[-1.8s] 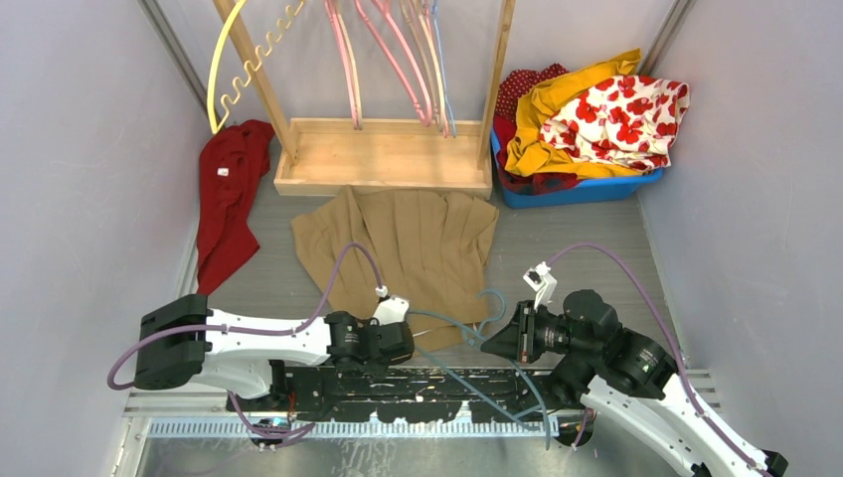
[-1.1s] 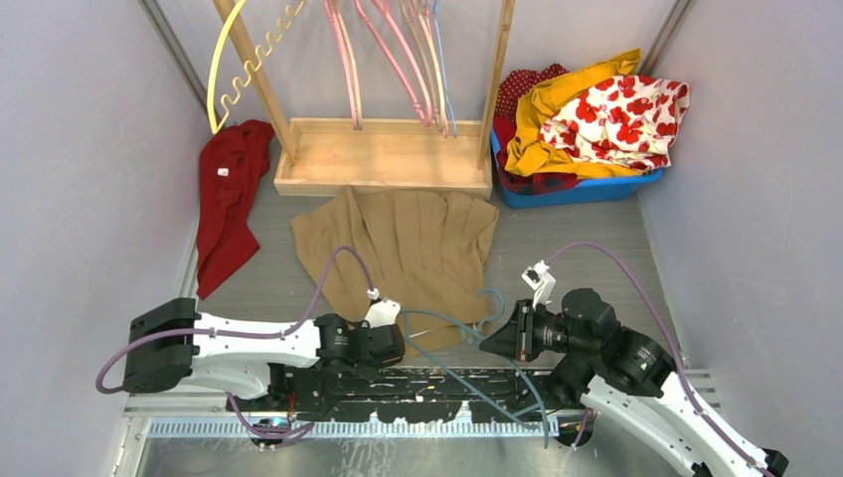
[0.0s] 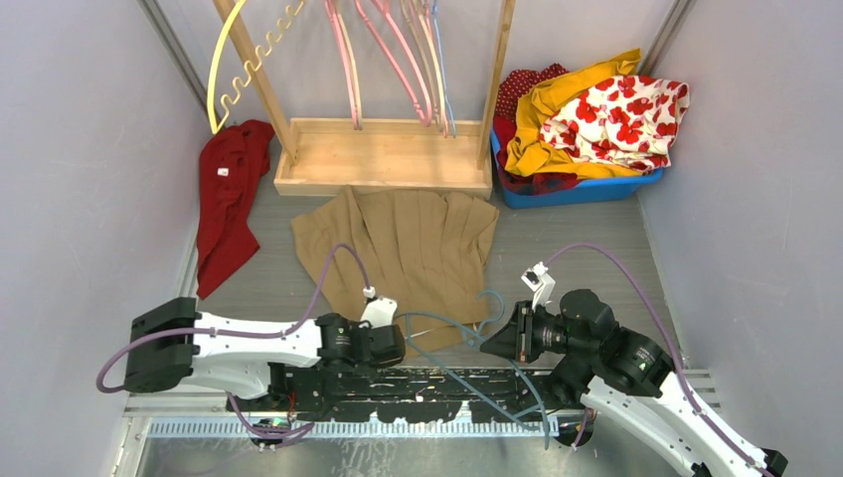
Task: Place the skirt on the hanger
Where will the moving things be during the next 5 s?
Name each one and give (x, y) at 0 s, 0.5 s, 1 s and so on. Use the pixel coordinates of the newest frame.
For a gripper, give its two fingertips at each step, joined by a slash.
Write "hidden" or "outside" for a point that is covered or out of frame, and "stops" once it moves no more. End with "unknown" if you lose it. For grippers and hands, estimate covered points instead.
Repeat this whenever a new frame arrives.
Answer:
blue-grey hanger: (478, 364) (476, 364) (476, 364) (479, 364) (478, 364) (475, 364) (471, 366) (466, 368) (461, 367) (457, 366) (454, 366)
robot's left gripper: (369, 361)/(370, 361) (366, 357)/(369, 359) (362, 362)/(376, 370) (369, 365)/(376, 369) (373, 366)/(375, 367) (372, 353)/(372, 354) (369, 351)/(370, 352) (367, 345)/(368, 345) (367, 340)/(368, 341) stops
robot's right gripper: (481, 347)/(483, 347) (481, 347)/(483, 346) (480, 346)/(482, 345) (481, 346)/(483, 345) (482, 346)/(484, 345) (482, 347)/(483, 347) (479, 351)/(481, 350) (473, 350)/(475, 350) (469, 350)/(470, 350) (464, 349)/(466, 349) (461, 351)/(463, 351)

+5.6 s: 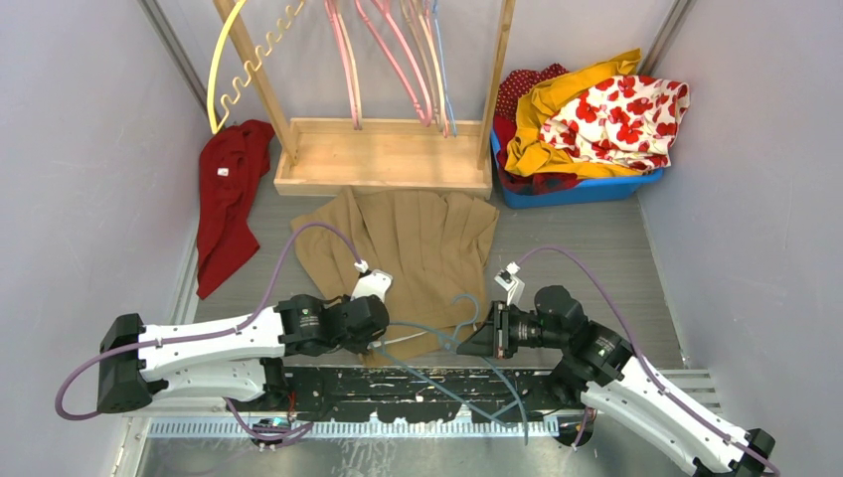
blue-grey hanger: (450, 366) (445, 362) (439, 358) (434, 355) (428, 351) (420, 350) (410, 349) (406, 349) (396, 347) (391, 332) (389, 322)
robot's left gripper: (366, 333)/(366, 334) (367, 332)/(368, 332) (367, 332)/(368, 333) (365, 332)/(370, 334) (366, 323)/(375, 327) (370, 321)/(380, 324) (376, 328)/(391, 334) (379, 326)/(401, 332) (370, 323)/(389, 325) (354, 318)/(372, 317) (347, 319)/(365, 319)
robot's right gripper: (458, 351)/(459, 350) (452, 347)/(453, 347) (448, 341)/(449, 341) (444, 331)/(445, 331) (439, 334)/(440, 334) (427, 345)/(428, 344) (417, 337)/(419, 335) (413, 337)/(414, 334) (401, 333)/(403, 331) (384, 323)/(385, 320) (386, 309)/(387, 307)

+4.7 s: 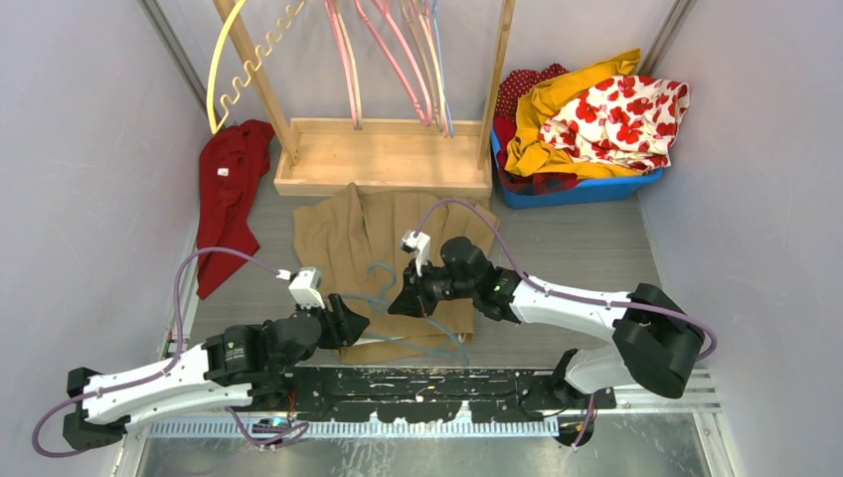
robot's left gripper: (350, 318)/(367, 318) (350, 320)/(368, 321) (374, 316)/(397, 319) (391, 314)/(413, 317) (389, 317)/(409, 320) (389, 317)/(408, 319) (377, 317)/(400, 320) (364, 306)/(402, 312) (363, 317)/(401, 324) (384, 321)/(421, 329) (390, 315)/(427, 324)
robot's right gripper: (390, 310)/(391, 308) (388, 310)/(389, 308) (393, 305)/(394, 303) (395, 304)/(396, 302) (393, 301)/(395, 298) (398, 301)/(406, 295) (407, 292)/(425, 281) (442, 299)/(463, 291) (447, 315)/(467, 307) (447, 318)/(468, 310) (462, 316)/(482, 310)

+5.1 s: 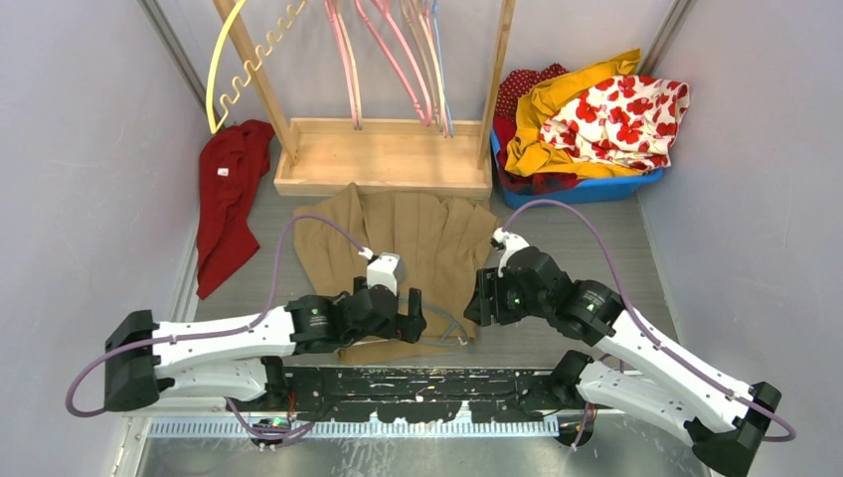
robot's left gripper: (386, 311)/(424, 320) (377, 294)/(413, 299) (375, 291)/(410, 294) (373, 292)/(407, 295) (370, 292)/(404, 293) (368, 292)/(402, 293) (366, 291)/(399, 292) (365, 290)/(398, 291) (365, 291)/(398, 292) (365, 294)/(398, 295) (375, 303)/(405, 306)
robot's right gripper: (466, 313)/(485, 309) (464, 319)/(477, 317) (448, 318)/(458, 313) (445, 313)/(455, 308) (440, 320)/(448, 314) (442, 314)/(449, 308) (439, 319)/(447, 312) (440, 321)/(446, 316) (442, 311)/(443, 310) (445, 304)/(446, 303) (455, 302)/(456, 301)

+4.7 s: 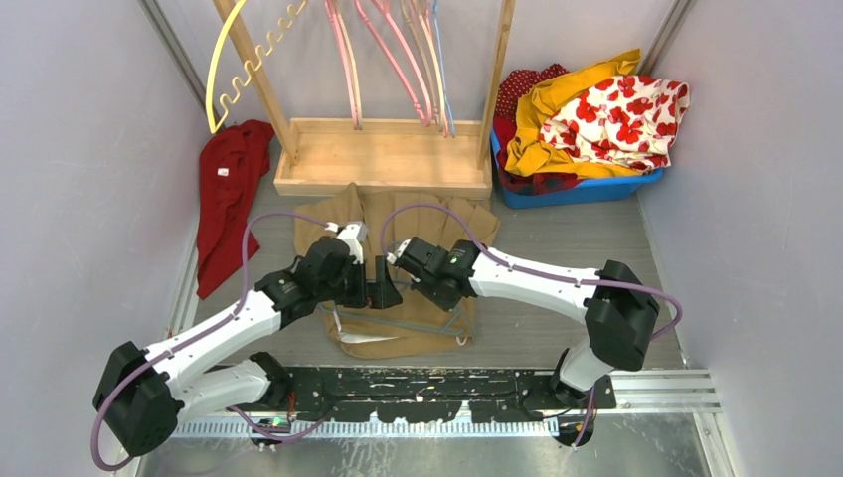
robot's left gripper: (368, 296)/(399, 297) (378, 311)/(408, 314) (379, 311)/(408, 315) (385, 314)/(415, 321) (394, 322)/(426, 333) (402, 322)/(435, 333) (392, 314)/(426, 323) (400, 314)/(433, 324) (405, 319)/(437, 334) (392, 307)/(425, 321) (385, 282)/(417, 289)
robot's right gripper: (447, 301)/(448, 300) (449, 305)/(450, 303) (442, 305)/(443, 303) (448, 308)/(449, 306) (459, 310)/(459, 309) (468, 312)/(469, 310) (433, 309)/(440, 298) (443, 307)/(459, 294) (458, 323)/(479, 320) (427, 347)/(464, 330) (458, 312)/(488, 305)

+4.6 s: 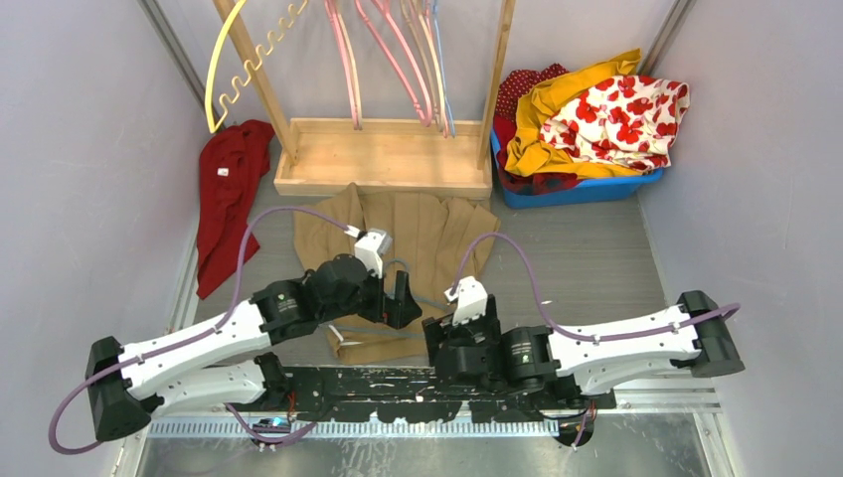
robot's left gripper: (387, 297)/(420, 309) (388, 281)/(419, 286) (393, 278)/(423, 281) (391, 288)/(420, 290) (390, 288)/(419, 290) (389, 288)/(417, 290) (387, 292)/(416, 294) (383, 290)/(413, 291) (379, 278)/(411, 271) (371, 263)/(397, 260) (383, 280)/(404, 283)
robot's right gripper: (429, 334)/(468, 318) (467, 309)/(494, 306) (462, 329)/(478, 326) (463, 325)/(470, 324) (465, 331)/(468, 330) (466, 316)/(469, 315) (461, 312)/(480, 306) (459, 336)/(474, 333) (452, 338)/(467, 338) stops

